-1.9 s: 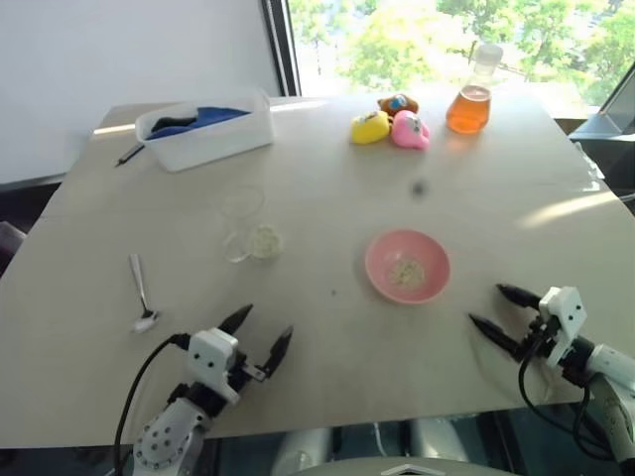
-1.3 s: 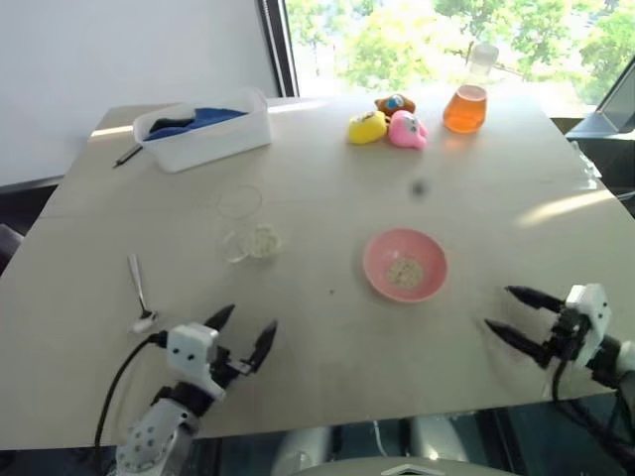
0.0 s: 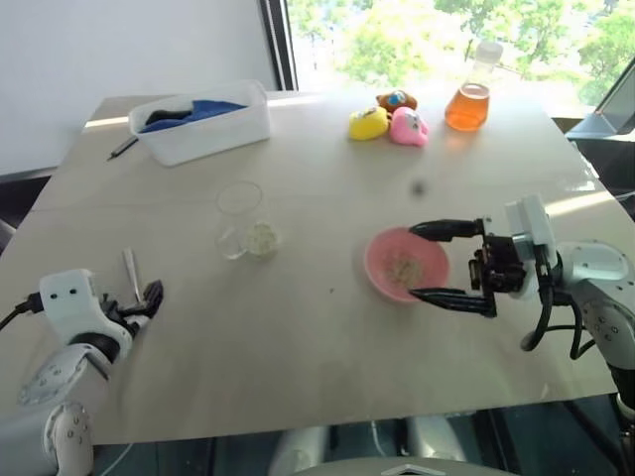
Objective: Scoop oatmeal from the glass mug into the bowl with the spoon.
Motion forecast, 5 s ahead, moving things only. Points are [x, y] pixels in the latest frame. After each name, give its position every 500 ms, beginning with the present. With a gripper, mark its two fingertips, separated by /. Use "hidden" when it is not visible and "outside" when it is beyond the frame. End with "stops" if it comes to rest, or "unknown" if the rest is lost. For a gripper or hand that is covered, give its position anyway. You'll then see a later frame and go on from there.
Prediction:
metal spoon: [140, 296] [140, 296] [125, 303] [152, 339] [290, 308] [330, 293] [342, 287] [339, 285] [353, 257] [381, 186] [398, 165]
left gripper: [105, 295]/[159, 281] [127, 297]/[158, 282] [122, 310]/[129, 308] [151, 353]/[157, 352] [284, 311]/[288, 316] [324, 297]/[328, 301] [335, 289]/[339, 294] [334, 288]/[338, 293] [277, 264]/[316, 299] [186, 240]/[241, 257] [161, 231]/[213, 240]
right gripper: [408, 292]/[408, 230] [402, 276]/[409, 217] [400, 271]/[408, 213] [401, 266]/[411, 209] [367, 256]/[386, 236] [336, 266]/[355, 255] [331, 252]/[346, 248] [343, 244]/[349, 242] [366, 215]/[372, 213] [399, 149]/[405, 148] [418, 128]/[424, 126]

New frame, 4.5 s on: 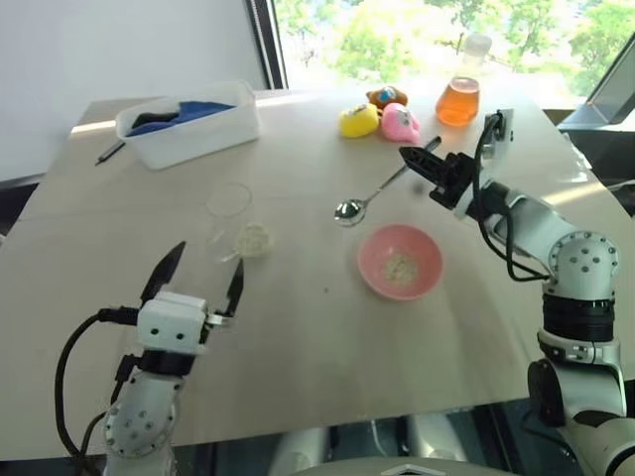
metal spoon: [381, 186] [398, 165] [399, 166] [401, 169] [399, 174] [396, 176] [395, 176] [394, 177] [386, 174] [332, 154] [315, 202]
glass mug: [248, 224] [248, 224] [245, 219] [240, 213] [238, 215] [244, 214] [250, 215] [256, 221] [257, 225] [278, 211] [297, 211]
left gripper: [186, 240]/[241, 257] [161, 231]/[213, 240] [190, 217]/[220, 225] [208, 205]/[216, 207] [210, 206]/[218, 209] [209, 209]/[228, 220] [206, 211]/[232, 222] [221, 213]/[229, 215] [218, 206]/[226, 207] [247, 190]/[253, 194] [273, 182]/[277, 188]
right gripper: [399, 149]/[405, 148] [418, 128]/[424, 126] [419, 131]/[425, 128] [420, 134]/[426, 131] [418, 139]/[424, 136] [416, 140]/[422, 138] [415, 141]/[421, 139] [413, 141]/[419, 139] [404, 138]/[410, 135] [341, 110]/[348, 107] [312, 165]/[319, 161]

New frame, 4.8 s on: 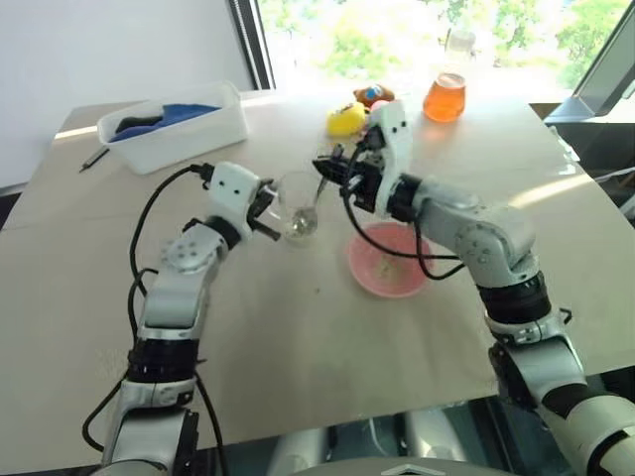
metal spoon: [316, 198] [314, 207] [332, 191] [361, 166] [381, 161] [396, 148] [408, 158] [419, 184] [430, 210] [411, 218] [360, 114]
glass mug: [296, 208] [299, 216] [301, 220] [321, 214] [338, 205] [339, 200] [337, 198] [333, 199] [329, 200] [329, 200] [331, 209]
left gripper: [271, 180]/[276, 186] [275, 185]/[279, 191] [277, 188]/[282, 193] [299, 182]/[304, 188] [317, 172]/[322, 178] [317, 167]/[322, 173] [315, 166]/[320, 172] [310, 168]/[315, 174] [306, 170]/[311, 176] [305, 171]/[310, 177] [305, 178]/[310, 183]
right gripper: [312, 162]/[319, 157] [313, 171]/[320, 167] [331, 161]/[337, 157] [376, 130]/[382, 126] [401, 126]/[407, 122] [421, 116]/[427, 111] [428, 127]/[433, 122] [425, 153]/[430, 147] [422, 178]/[428, 173] [396, 187]/[402, 181] [361, 67]/[367, 62]

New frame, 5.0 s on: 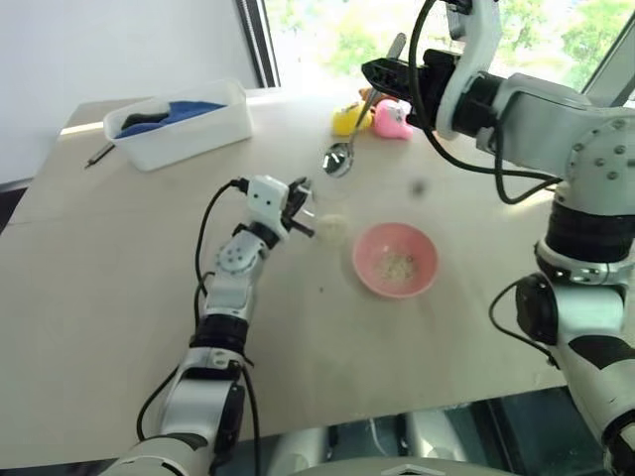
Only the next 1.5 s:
metal spoon: [360, 114] [352, 169] [346, 184] [340, 200]
left gripper: [305, 178]/[310, 183] [303, 182]/[308, 188] [295, 191]/[309, 203] [288, 200]/[310, 217]
right gripper: [361, 67]/[367, 62] [333, 117]/[339, 112] [362, 102]/[371, 97] [390, 87]/[402, 82]

